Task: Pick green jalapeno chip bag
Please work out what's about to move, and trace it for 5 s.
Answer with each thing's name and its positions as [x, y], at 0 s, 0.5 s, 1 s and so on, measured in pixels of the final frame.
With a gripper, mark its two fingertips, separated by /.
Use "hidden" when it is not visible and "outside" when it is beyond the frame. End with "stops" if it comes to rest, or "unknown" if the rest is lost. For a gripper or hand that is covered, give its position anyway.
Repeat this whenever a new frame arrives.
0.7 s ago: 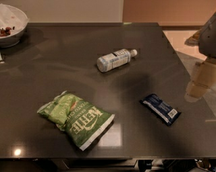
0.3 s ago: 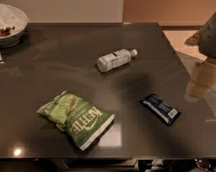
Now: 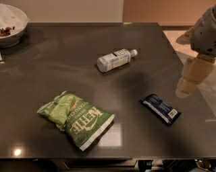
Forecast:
green jalapeno chip bag: [77, 118] [77, 118] [77, 118] [77, 118] [77, 118] [77, 118] [77, 118] [77, 118] [76, 117] [76, 113] [79, 107]
robot gripper with beige fingers: [181, 95]/[177, 41] [156, 93]/[152, 43] [132, 99]/[128, 53] [114, 113]/[110, 65] [101, 125]/[98, 75] [89, 134]/[88, 85] [83, 140]/[82, 91] [78, 139]/[79, 95] [77, 131]/[78, 104] [79, 122]/[80, 110] [85, 112]/[84, 104]

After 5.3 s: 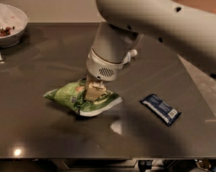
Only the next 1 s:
green jalapeno chip bag: [83, 97] [85, 79] [86, 62]
robot gripper with beige fingers: [89, 101]/[88, 94] [95, 82]/[93, 76] [97, 65]/[95, 59]

